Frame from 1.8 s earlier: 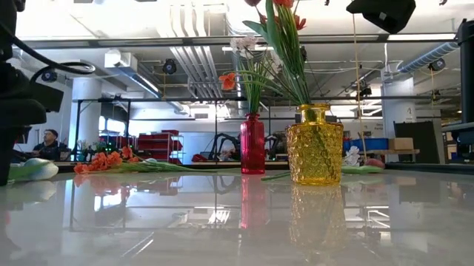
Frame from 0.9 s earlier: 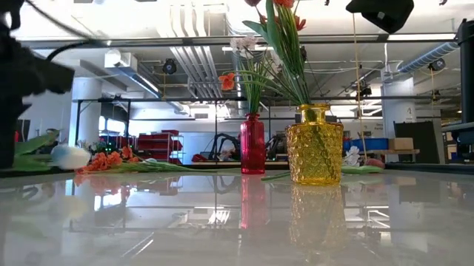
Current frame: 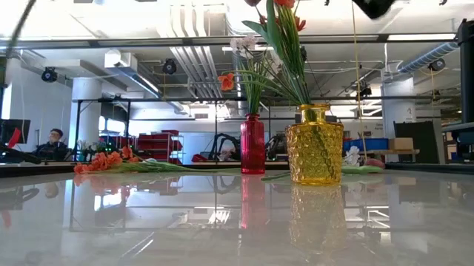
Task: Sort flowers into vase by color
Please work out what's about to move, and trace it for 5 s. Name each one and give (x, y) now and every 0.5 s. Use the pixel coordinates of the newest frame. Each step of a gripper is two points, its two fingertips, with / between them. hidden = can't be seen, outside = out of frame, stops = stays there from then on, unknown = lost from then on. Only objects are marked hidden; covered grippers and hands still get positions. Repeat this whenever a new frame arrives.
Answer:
white tulip: (21, 26) (166, 33) (199, 40) (203, 37) (217, 15) hidden hidden hidden hidden (257, 55) (257, 55)
robot's left gripper: outside outside outside outside outside outside outside outside (178, 13)/(178, 10) (179, 17)/(179, 15) (179, 19)/(178, 17)
robot's right gripper: outside outside outside outside outside outside outside (274, 25)/(274, 26) (261, 36)/(261, 36) (256, 40)/(256, 41) (256, 36)/(256, 36)

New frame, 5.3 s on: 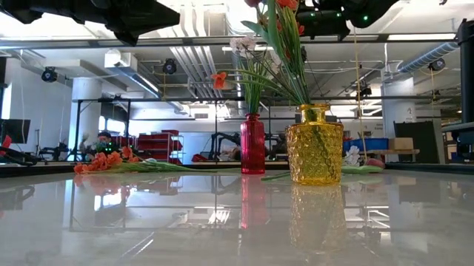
white tulip: (257, 52) (257, 54) (257, 58) (256, 61) (256, 61) (255, 57) stops
robot's right gripper: (255, 29)/(255, 30) (256, 38)/(256, 38) (255, 42)/(255, 43) (252, 47)/(252, 48) (252, 49)/(252, 49) (250, 35)/(250, 35) (251, 38)/(251, 38) (250, 41)/(250, 42) (248, 43)/(248, 44) (249, 44)/(249, 49) (247, 43)/(248, 45)

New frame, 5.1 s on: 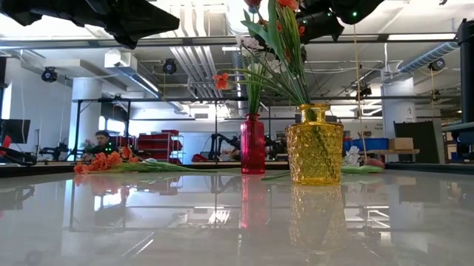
white tulip: (254, 58) (254, 60) (254, 61) (253, 72) (252, 78) (252, 79) (253, 78) (253, 78) (254, 78) (256, 78) (258, 78)
red glass vase: (253, 145) (253, 145) (254, 145) (254, 145) (254, 145) (254, 145) (255, 145) (256, 145) (259, 144) (264, 144) (266, 143)
robot's left gripper: (178, 25)/(178, 23) (178, 26)/(178, 24) (178, 26)/(178, 24) (178, 26)/(178, 24) (177, 30)/(177, 28) (177, 30)/(177, 28) (177, 29)/(177, 28) (177, 29)/(177, 28) (177, 29)/(177, 28) (177, 29)/(177, 27) (201, 54)/(204, 49)
robot's right gripper: (247, 44)/(247, 44) (248, 51)/(248, 51) (248, 52)/(248, 52) (246, 63)/(246, 64) (243, 77)/(243, 78) (246, 61)/(247, 67) (245, 56)/(246, 59) (246, 59)/(246, 59) (247, 64)/(247, 65) (248, 69)/(248, 69) (246, 65)/(246, 65)

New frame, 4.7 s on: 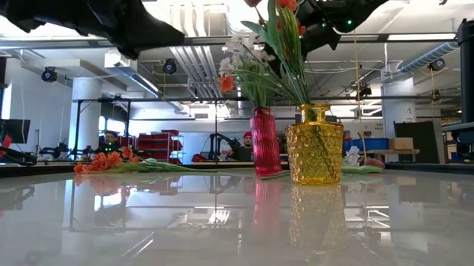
white tulip: (257, 78) (259, 78) (259, 78) (259, 78) (258, 78) (255, 78) (252, 78) (250, 80) stops
robot's left gripper: (183, 39)/(183, 37) (212, 75)/(218, 70) (222, 118)/(236, 118) (244, 134)/(260, 134) (256, 138)/(272, 138) (261, 139)/(276, 139) (254, 141)/(264, 142) (251, 143)/(261, 144) stops
robot's right gripper: (246, 66)/(246, 66) (248, 67)/(248, 67) (246, 66)/(246, 66) (247, 66)/(247, 66) (247, 67)/(247, 67) (246, 67)/(247, 67) (245, 65)/(245, 66) (246, 72)/(246, 73) (247, 73)/(247, 73) (251, 70)/(253, 75) (247, 78)/(251, 85)

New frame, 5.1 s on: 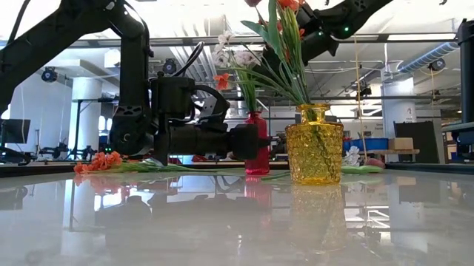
robot's right gripper: (246, 78)/(250, 85) (245, 77)/(250, 88) (245, 84)/(247, 89) (244, 84)/(244, 85) (244, 86)/(244, 87) (243, 75)/(247, 83) (242, 68)/(246, 77) (245, 66)/(247, 72) (245, 67)/(245, 67) (247, 75)/(247, 75) (244, 74)/(244, 74)

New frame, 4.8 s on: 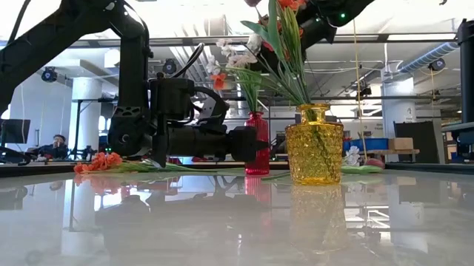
robot's left gripper: (250, 146)/(259, 147) (249, 145)/(259, 147) (250, 145)/(259, 147) (249, 146)/(258, 147) (248, 146)/(258, 148) (248, 147)/(258, 148) (247, 149)/(259, 151) (241, 151)/(258, 154) (241, 151)/(258, 153) (236, 154)/(253, 156) (242, 138)/(259, 141)
robot's right gripper: (244, 72)/(244, 73) (245, 77)/(245, 78) (244, 74)/(244, 74) (241, 57)/(241, 57) (245, 68)/(245, 68) (246, 71)/(246, 71) (245, 69)/(248, 74) (246, 66)/(252, 75) (246, 65)/(254, 76) (256, 69)/(264, 79) (251, 67)/(260, 79)

